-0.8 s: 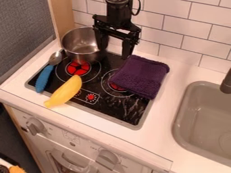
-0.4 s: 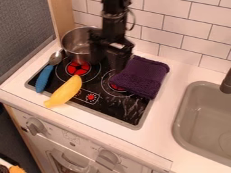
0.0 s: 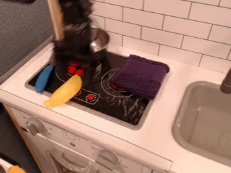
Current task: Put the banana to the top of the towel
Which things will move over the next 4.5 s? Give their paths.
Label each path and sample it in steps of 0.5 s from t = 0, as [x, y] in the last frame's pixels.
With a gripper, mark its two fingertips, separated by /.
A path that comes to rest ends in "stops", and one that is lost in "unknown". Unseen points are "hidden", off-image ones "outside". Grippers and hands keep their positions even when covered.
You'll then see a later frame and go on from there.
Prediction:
yellow banana: [65, 92] [65, 92] [80, 84] [119, 69] [135, 69] [136, 71] stops
black robot gripper: [62, 77]/[87, 85] [56, 90]/[80, 99] [75, 80]/[96, 88] [117, 66]/[135, 73] [132, 68]/[149, 75] [126, 53]/[150, 61] [110, 44]/[135, 53] stops

